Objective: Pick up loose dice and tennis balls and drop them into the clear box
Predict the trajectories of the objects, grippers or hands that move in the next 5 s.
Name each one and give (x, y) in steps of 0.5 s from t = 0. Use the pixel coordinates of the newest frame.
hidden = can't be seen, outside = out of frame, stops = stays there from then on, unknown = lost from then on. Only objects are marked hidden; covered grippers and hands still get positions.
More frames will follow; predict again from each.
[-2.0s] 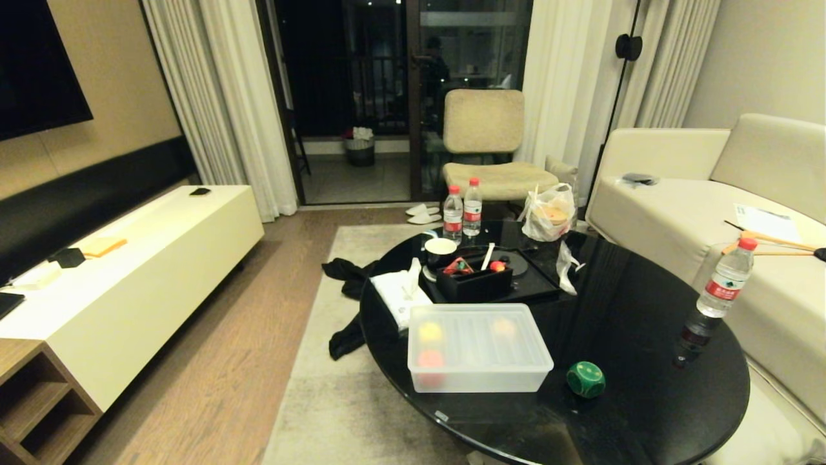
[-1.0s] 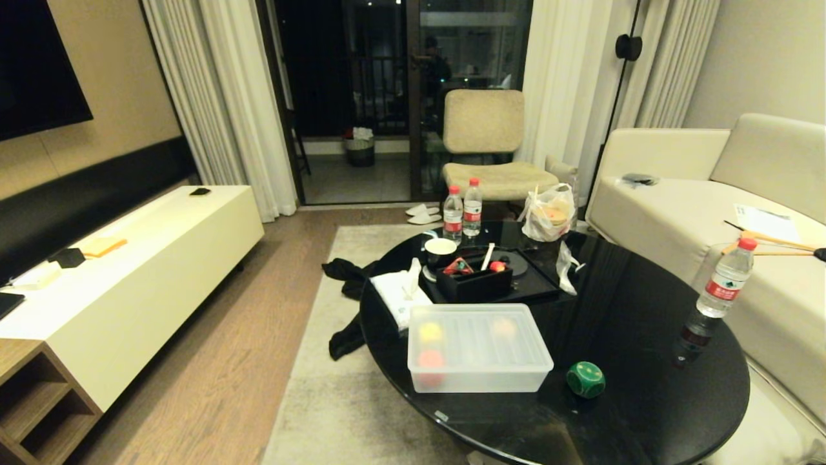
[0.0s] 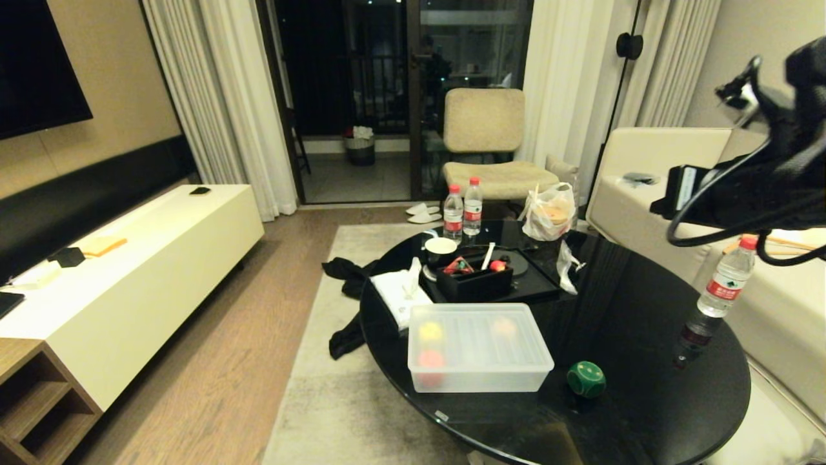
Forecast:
robot's right gripper: (690, 198) (606, 252) (578, 281) (554, 294) (548, 297) (543, 302) (543, 306) (541, 310) (544, 312) stops

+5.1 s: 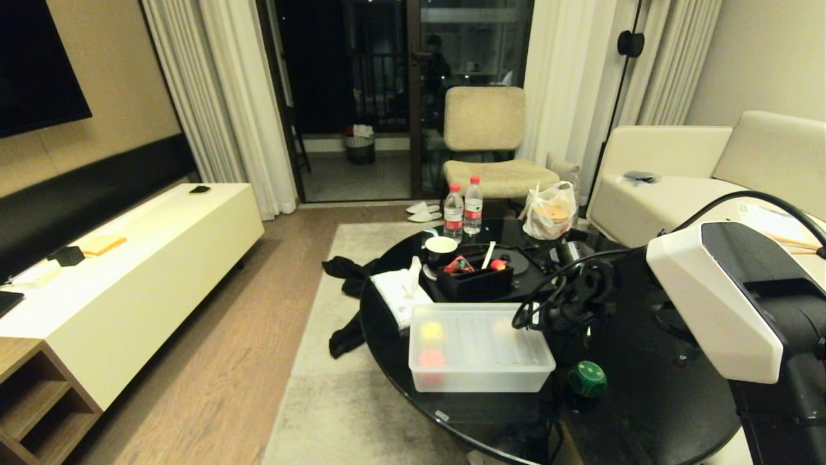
robot's right gripper: (548, 311) (548, 310) (549, 312) (549, 314) (548, 316) (548, 316) (549, 315) (549, 314) (556, 307) (557, 309) (560, 299)

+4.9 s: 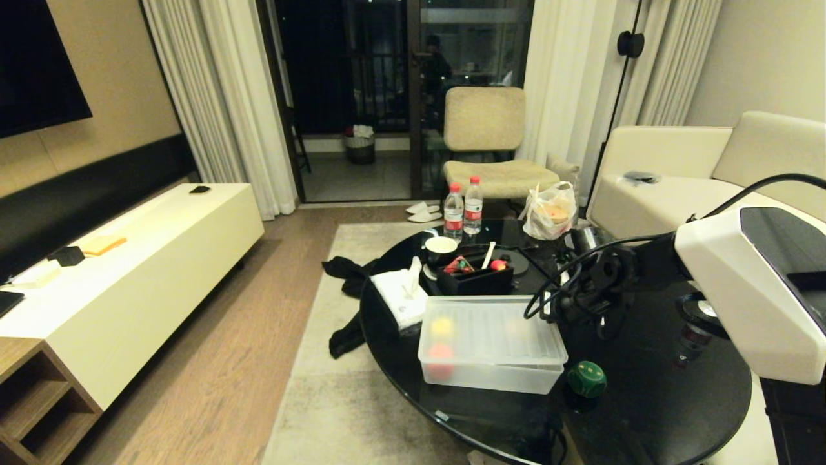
translucent plastic lid: (492, 329) (490, 327) (488, 324) (491, 319) (495, 314) (513, 301) (540, 283) (597, 285) (674, 300) (702, 312) (700, 315)
robot's right gripper: (560, 301) (558, 297) (558, 291) (564, 285) (570, 283) (577, 277) (613, 261) (706, 262) (797, 290) (820, 309) (806, 314)

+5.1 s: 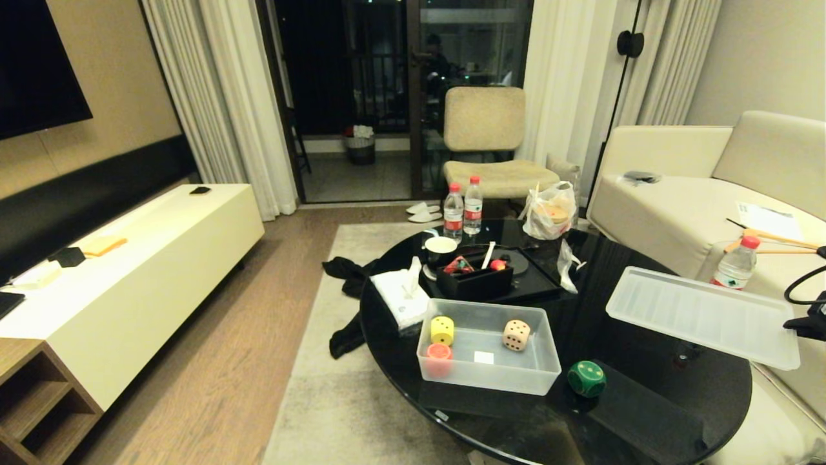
translucent plastic lid: (700, 315) (676, 320) (654, 331) (647, 340) (644, 344) (640, 349) stops
robot's right gripper: (803, 314) (763, 313) (728, 322) (719, 331) (713, 338) (710, 346) (707, 348) (707, 350) (710, 347) (734, 313) (729, 258)

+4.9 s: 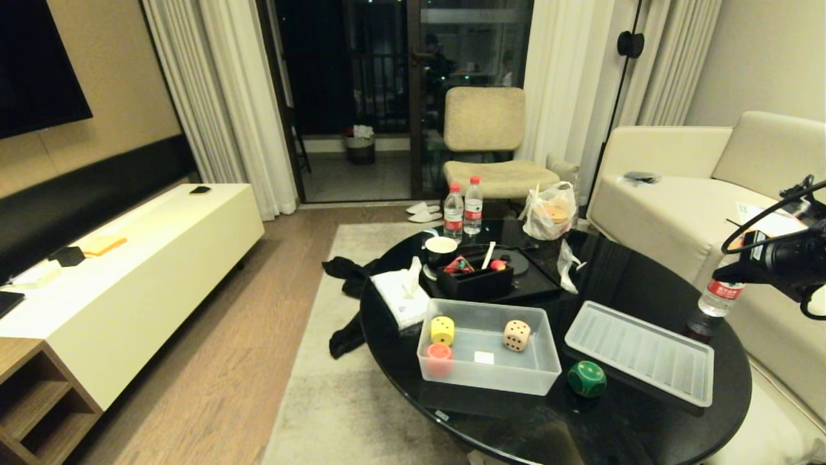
robot's right gripper: (734, 262) (669, 252) (616, 282) (598, 305) (592, 317) (596, 321) (594, 328) (591, 334) (590, 342) stops

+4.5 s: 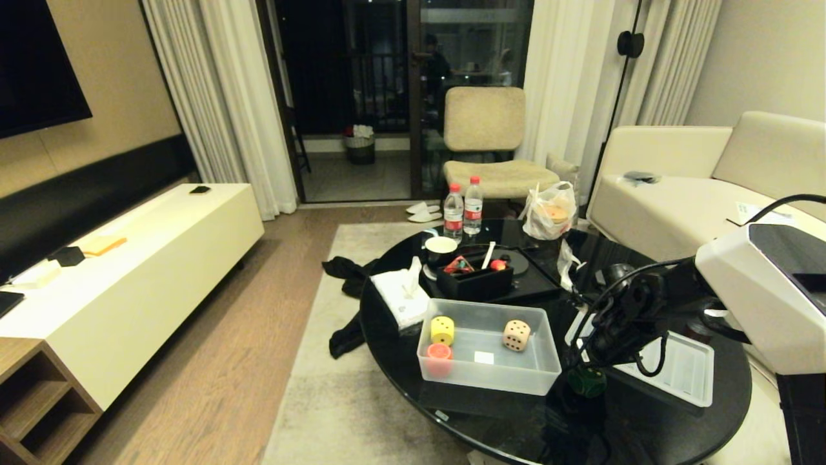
green die: (586, 378) (586, 378) (586, 378) (586, 378) (588, 379) (598, 370) (601, 335) (583, 277) (542, 265) (500, 296) (486, 317)
robot's right gripper: (592, 343) (590, 346) (591, 349) (590, 351) (591, 356) (597, 348) (628, 311) (620, 237) (543, 236) (508, 271) (492, 293)

